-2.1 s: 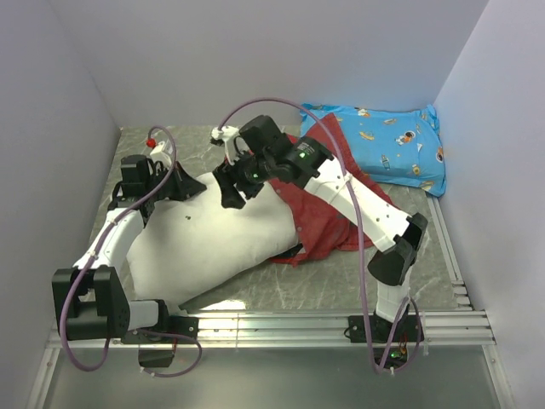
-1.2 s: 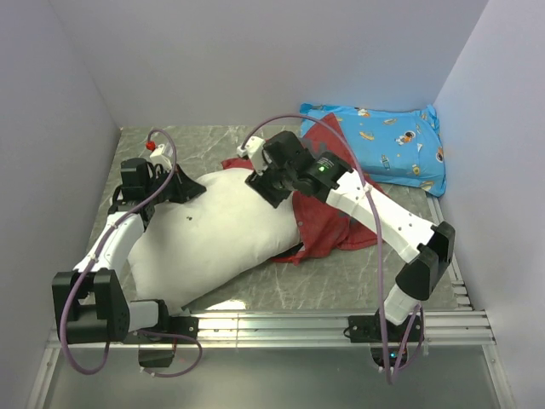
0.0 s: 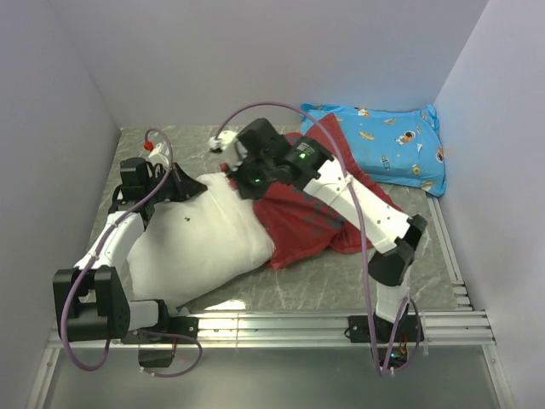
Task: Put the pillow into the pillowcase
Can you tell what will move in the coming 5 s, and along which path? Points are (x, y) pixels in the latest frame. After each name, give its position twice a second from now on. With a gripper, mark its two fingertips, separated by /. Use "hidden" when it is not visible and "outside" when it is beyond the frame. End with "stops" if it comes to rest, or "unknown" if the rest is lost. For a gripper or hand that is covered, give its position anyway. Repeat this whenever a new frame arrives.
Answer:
white pillow: (211, 233) (208, 238) (209, 232) (204, 230) (205, 230) (211, 230) (231, 234) (229, 219) (242, 243) (261, 280) (267, 286)
red patterned pillowcase: (313, 199) (314, 221) (315, 215) (311, 209) (314, 211) (316, 211) (323, 200) (319, 185) (326, 202) (343, 237) (350, 250)
robot's left gripper: (206, 187)/(206, 187) (208, 183)/(208, 183) (196, 176)/(207, 173) (176, 205)/(196, 230) (187, 233)/(202, 258) (209, 233)/(209, 233) (219, 215)/(219, 215) (208, 199)/(208, 199) (171, 173)/(187, 173) (184, 185)/(201, 195) (216, 235)/(224, 244)
robot's right gripper: (240, 197)/(240, 197) (233, 206)/(233, 206) (229, 172)/(233, 169) (265, 232)/(279, 209) (257, 262)/(266, 250) (231, 242)/(231, 242) (246, 184)/(246, 184) (221, 138)/(221, 138) (237, 122)/(262, 106) (283, 251)/(296, 230) (284, 235)/(295, 216)

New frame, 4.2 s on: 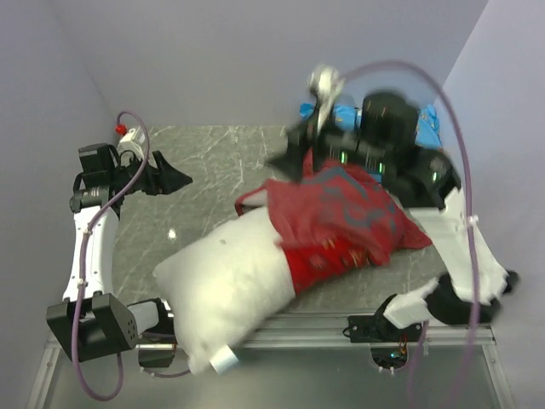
white pillow: (255, 269) (266, 288) (269, 285) (244, 216) (242, 232) (242, 235) (244, 225) (249, 190) (263, 251) (264, 256) (264, 256)
red patterned pillowcase: (336, 220) (349, 249) (351, 252) (333, 229) (340, 246) (337, 246) (343, 240) (346, 193) (357, 241) (359, 248) (359, 248)
robot's left gripper: (176, 178)/(191, 179) (194, 209)/(208, 220) (232, 245)/(234, 248) (221, 151)/(221, 151) (216, 235)/(216, 235) (213, 238)/(213, 239) (218, 229)/(219, 230) (220, 192)/(228, 208) (217, 197)/(231, 222) (209, 216)/(225, 237) (193, 210)/(215, 229)
robot's right gripper: (260, 160)/(280, 136) (279, 231)/(292, 211) (294, 226)/(302, 216) (283, 150)/(283, 150) (281, 265)/(284, 239) (258, 189)/(269, 159) (270, 207)/(270, 207) (275, 177)/(275, 177) (304, 286)/(297, 251) (269, 230)/(284, 207) (278, 218)/(291, 209)

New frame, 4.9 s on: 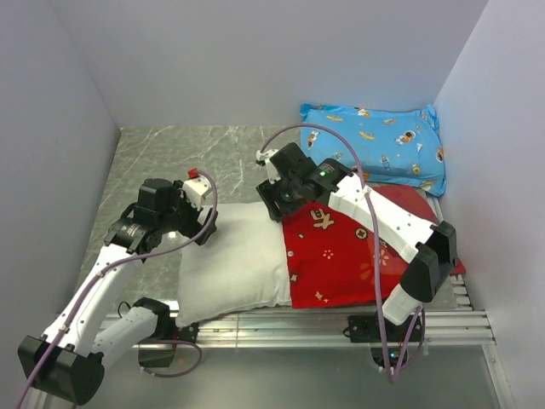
white pillow: (264, 256) (264, 256) (256, 245) (255, 244) (255, 244) (255, 244) (255, 244) (255, 245) (254, 246) (259, 233) (259, 230)
red patterned pillowcase: (361, 249) (350, 245) (333, 241) (334, 244) (329, 242) (329, 244) (329, 244) (329, 246) (330, 249) (316, 218) (320, 216)
robot's left gripper: (194, 209)/(216, 228) (218, 229)/(219, 231) (232, 204)/(232, 204) (219, 206)/(219, 206) (217, 208)/(217, 208) (217, 208)/(217, 208) (215, 208)/(215, 208) (213, 211)/(213, 211) (214, 212)/(214, 212) (226, 205)/(226, 205) (216, 205)/(216, 205)
robot's right gripper: (273, 217)/(287, 207) (258, 206)/(258, 206) (233, 200)/(233, 200) (236, 227)/(252, 213) (345, 164)/(366, 157) (365, 190)/(365, 190) (421, 226)/(436, 222) (370, 182)/(397, 166) (331, 222)/(333, 220) (282, 194)/(282, 194) (332, 175)/(332, 175)

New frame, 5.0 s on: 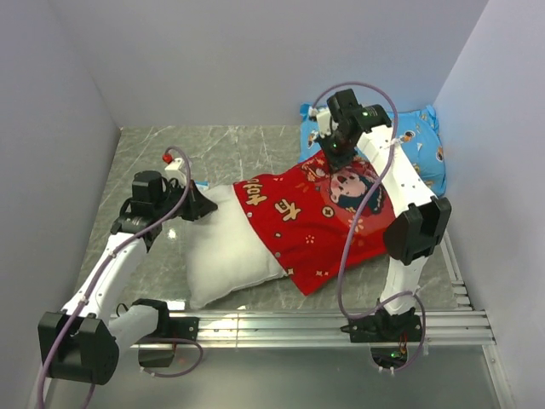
white pillow: (259, 230) (249, 213) (249, 213) (249, 213) (249, 215) (249, 215) (246, 220) (232, 241) (256, 226) (251, 238) (250, 235)
red patterned pillowcase: (320, 216) (302, 194) (307, 186) (307, 186) (307, 186) (307, 186) (310, 202) (325, 270) (333, 216) (326, 239) (334, 233)
robot's left gripper: (216, 205)/(216, 205) (207, 192)/(207, 192) (205, 195)/(205, 195) (205, 196)/(205, 196) (206, 198)/(206, 198) (206, 199)/(206, 199) (207, 198)/(207, 198) (210, 196)/(210, 196) (212, 198)/(212, 198) (199, 192)/(217, 214) (199, 249)/(203, 280)
robot's right gripper: (330, 171)/(330, 171) (283, 154)/(298, 143) (287, 242)/(300, 221) (282, 253)/(286, 246) (248, 247)/(256, 236) (279, 263)/(296, 244) (284, 258)/(284, 258) (236, 261)/(236, 261) (266, 209)/(266, 209) (309, 227)/(321, 200) (329, 283)/(327, 253)

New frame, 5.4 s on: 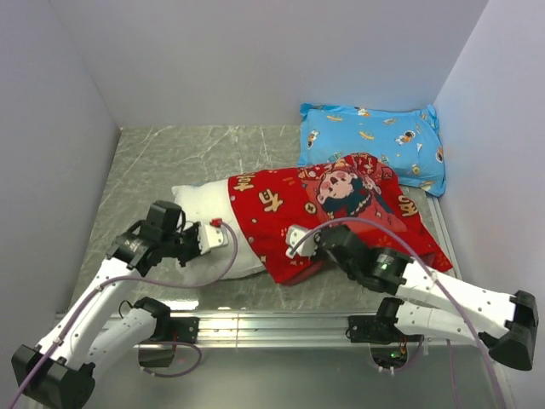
white pillow: (250, 225) (264, 238) (252, 203) (247, 193) (246, 188) (245, 178) (244, 180) (244, 179) (260, 186) (259, 208) (259, 213)
red patterned pillowcase: (332, 216) (352, 230) (333, 178) (327, 167) (325, 167) (321, 164) (320, 164) (321, 164) (322, 166) (319, 188) (310, 195)
robot's left gripper: (208, 250)/(208, 250) (225, 238)/(225, 238) (197, 175)/(202, 173) (170, 166)/(185, 161) (136, 133)/(153, 127) (199, 174)/(207, 173) (218, 200)/(231, 199) (177, 187)/(195, 177) (234, 193)/(234, 193) (226, 218)/(226, 218) (217, 225)/(218, 227)
robot's right gripper: (324, 228)/(324, 228) (354, 196)/(354, 195) (292, 121)/(300, 109) (303, 113)/(320, 95) (303, 178)/(314, 165) (279, 151)/(292, 139) (281, 176)/(297, 158) (279, 164)/(285, 159) (247, 171)/(247, 171) (241, 207)/(242, 207) (264, 123)/(282, 111)

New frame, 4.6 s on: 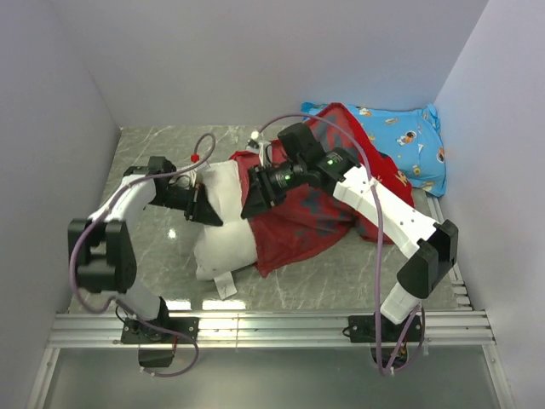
white pillow: (259, 211) (259, 213) (261, 220) (262, 226) (265, 224) (266, 226) (270, 232) (275, 236) (275, 224) (261, 217) (261, 218)
red patterned pillowcase: (318, 191) (308, 196) (321, 218) (333, 245) (334, 240) (335, 240) (339, 240) (338, 230) (331, 204) (322, 201) (320, 203)
robot's left gripper: (223, 223)/(223, 223) (218, 225)/(219, 228) (219, 223)/(220, 226) (202, 195)/(214, 206) (205, 174)/(219, 177) (227, 181)/(239, 180) (252, 187)/(252, 187) (271, 208)/(271, 208) (231, 196)/(231, 196) (211, 189)/(212, 189) (214, 193)/(215, 193)
robot's right gripper: (240, 217)/(247, 213) (268, 132)/(285, 119) (297, 201)/(304, 189) (290, 160)/(306, 151) (285, 164)/(302, 167) (284, 176)/(285, 177) (273, 173)/(273, 173) (246, 158)/(246, 158) (236, 136)/(253, 138) (329, 183)/(348, 171) (310, 203)/(310, 203)

